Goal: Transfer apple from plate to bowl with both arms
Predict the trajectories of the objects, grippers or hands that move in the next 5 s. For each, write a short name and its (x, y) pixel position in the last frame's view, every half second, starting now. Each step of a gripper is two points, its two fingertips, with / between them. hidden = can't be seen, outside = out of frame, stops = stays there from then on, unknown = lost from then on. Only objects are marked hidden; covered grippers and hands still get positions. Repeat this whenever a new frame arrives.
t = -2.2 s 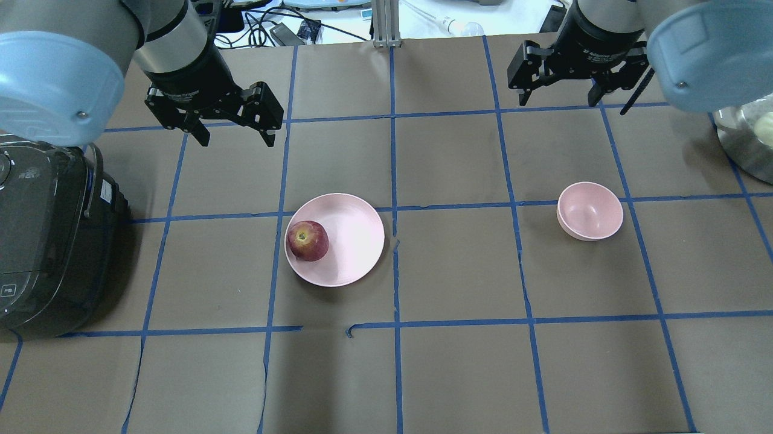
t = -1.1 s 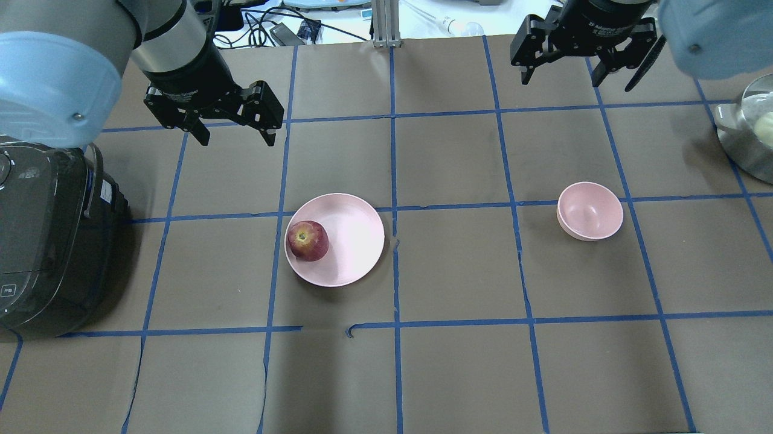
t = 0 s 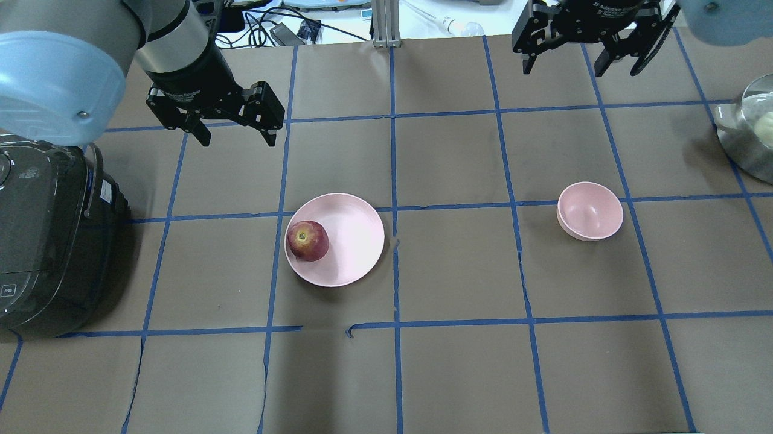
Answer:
robot's left gripper: (211, 142)/(271, 141) (211, 142)/(271, 141) (212, 142)/(272, 142) (211, 141)/(271, 142) (215, 149)/(273, 151) (224, 157)/(279, 158) (231, 162)/(286, 160) (250, 169)/(303, 169) (270, 195)/(318, 196) (281, 218)/(325, 219) (286, 234)/(328, 235)

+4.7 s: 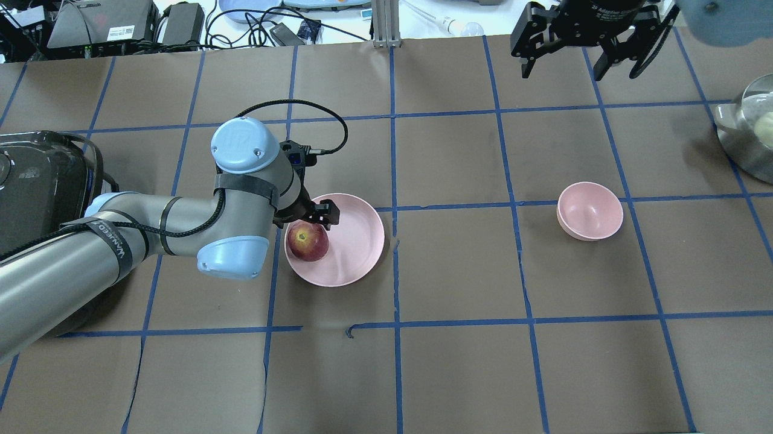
red apple: (308, 241) (308, 241) (308, 241) (307, 241) (306, 240) (313, 194) (321, 141) (344, 137) (358, 137) (362, 138) (365, 139)
robot's left gripper: (284, 224)/(327, 225) (287, 238)/(329, 239) (287, 234)/(329, 235) (291, 242)/(326, 243) (291, 237)/(326, 238) (296, 181)/(334, 177) (302, 135)/(342, 127) (326, 134)/(366, 123) (339, 137)/(378, 126) (344, 140)/(383, 128) (346, 141)/(385, 128)

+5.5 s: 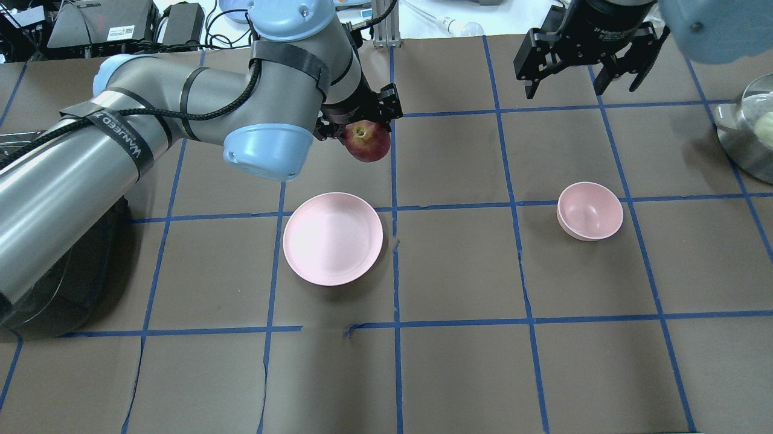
red apple: (367, 140) (367, 140) (367, 140) (367, 141) (366, 140) (363, 138) (362, 137) (362, 137) (364, 139) (379, 153) (406, 179)
small pink bowl: (589, 211) (589, 211) (589, 211) (589, 211) (585, 213) (531, 216) (480, 226) (471, 231) (466, 229) stops
robot's left gripper: (346, 139)/(386, 127) (346, 140)/(386, 128) (346, 140)/(386, 128) (346, 141)/(386, 129) (345, 140)/(385, 128) (342, 136)/(382, 126) (341, 136)/(381, 125) (341, 136)/(382, 125) (342, 137)/(382, 126) (354, 148)/(393, 136) (390, 180)/(429, 168)
robot's right gripper: (532, 91)/(595, 89) (553, 151)/(607, 149) (540, 208)/(585, 206) (547, 227)/(568, 226) (560, 220)/(562, 219) (505, 220)/(507, 219) (451, 235)/(453, 234) (440, 240)/(443, 239) (438, 208)/(472, 198) (488, 176)/(538, 167) (516, 145)/(576, 136)

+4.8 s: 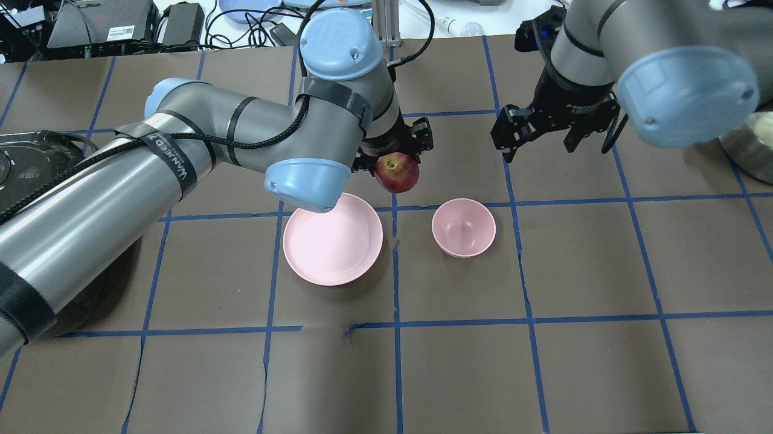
red apple: (397, 171) (420, 191) (443, 211) (455, 222) (457, 225) (462, 227) (466, 230) stops
robot's left gripper: (376, 170)/(415, 158) (411, 193)/(449, 181) (430, 214)/(466, 203) (434, 221)/(470, 211) (435, 222)/(475, 211) (434, 214)/(479, 202) (389, 196)/(434, 183) (319, 168)/(367, 158) (224, 137)/(278, 124) (189, 126)/(249, 114) (170, 132)/(233, 122)
robot's right gripper: (508, 157)/(564, 148) (520, 132)/(583, 123) (518, 117)/(581, 109) (517, 117)/(581, 109) (519, 112)/(583, 107) stops

